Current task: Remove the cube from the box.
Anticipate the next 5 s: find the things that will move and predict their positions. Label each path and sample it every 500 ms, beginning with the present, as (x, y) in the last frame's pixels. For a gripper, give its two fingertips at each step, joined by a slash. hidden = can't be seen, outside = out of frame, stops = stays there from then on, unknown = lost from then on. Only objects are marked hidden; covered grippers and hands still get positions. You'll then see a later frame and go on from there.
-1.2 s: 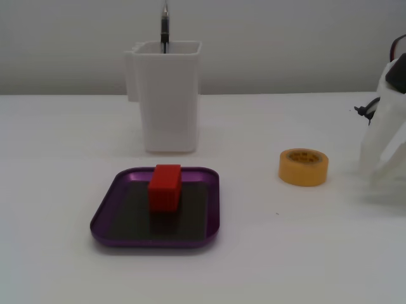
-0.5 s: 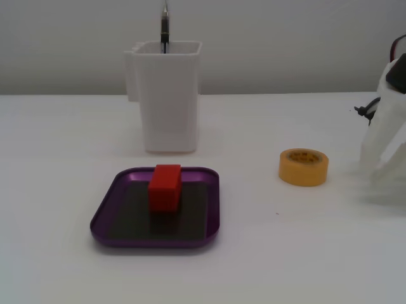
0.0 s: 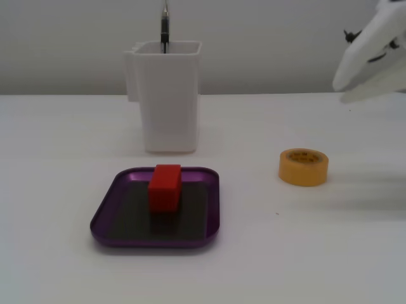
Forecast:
red block: (165, 188) (165, 188) (165, 188) (165, 188) (173, 187) (214, 185) (264, 183) (313, 182) (307, 187) (300, 193) (299, 193)
white robot gripper: (336, 87)/(342, 100) (260, 41)/(297, 70) (164, 113)/(229, 143) (131, 163)/(199, 185) (150, 184)/(191, 195) (193, 187)/(230, 193) (241, 185)/(280, 188) (288, 183)/(330, 184) (283, 185)/(329, 187) (278, 186)/(327, 191) (298, 171)/(343, 185)

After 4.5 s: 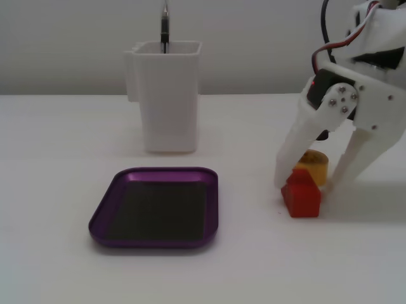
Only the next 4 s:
white robot gripper: (278, 186)/(327, 191) (298, 171)/(343, 185) (317, 156)/(359, 179) (340, 161)/(365, 178) (356, 171)/(366, 179) stops

